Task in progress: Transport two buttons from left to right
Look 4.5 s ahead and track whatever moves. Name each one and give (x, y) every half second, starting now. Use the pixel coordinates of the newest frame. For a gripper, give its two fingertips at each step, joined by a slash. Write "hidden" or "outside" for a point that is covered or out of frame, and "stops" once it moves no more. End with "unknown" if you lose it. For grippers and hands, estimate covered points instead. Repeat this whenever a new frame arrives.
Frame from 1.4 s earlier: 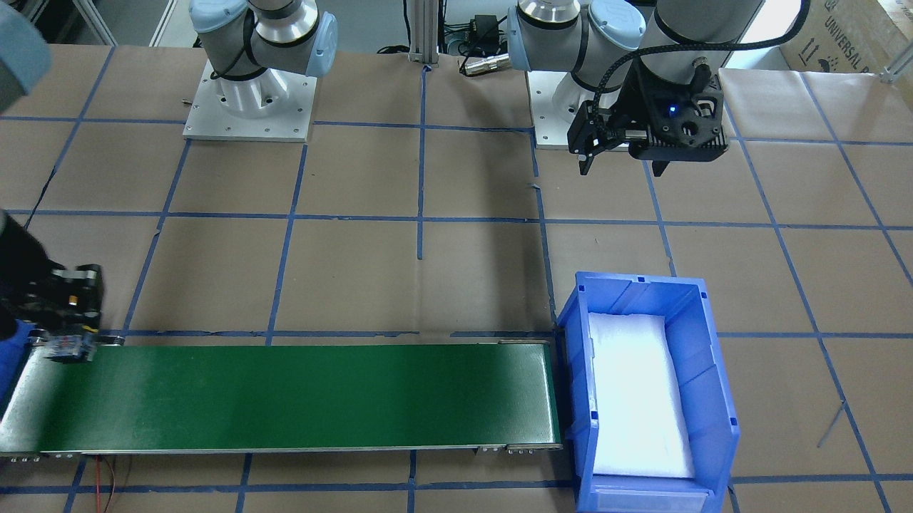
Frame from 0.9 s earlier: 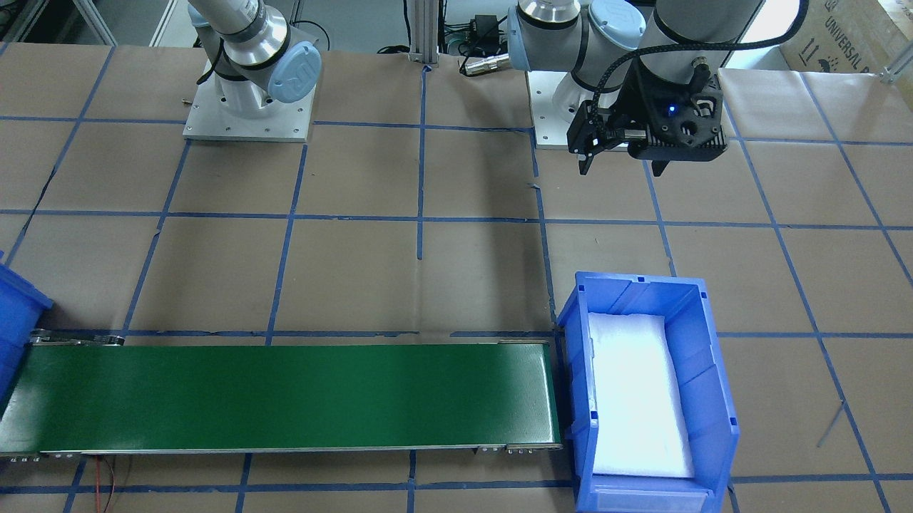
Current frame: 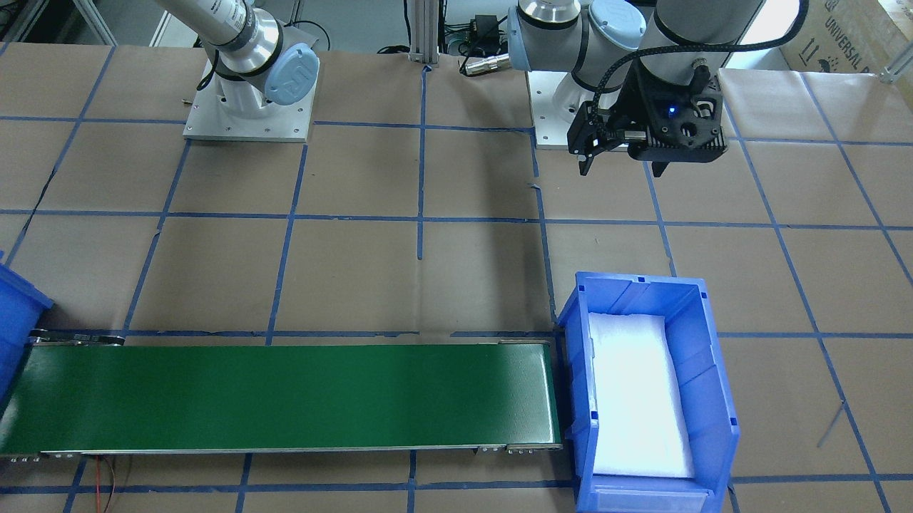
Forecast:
robot's right gripper: outside outside outside outside outside outside (17, 241)/outside (144, 214)/(63, 209) (254, 200)/(177, 192) (277, 198)/(202, 192)

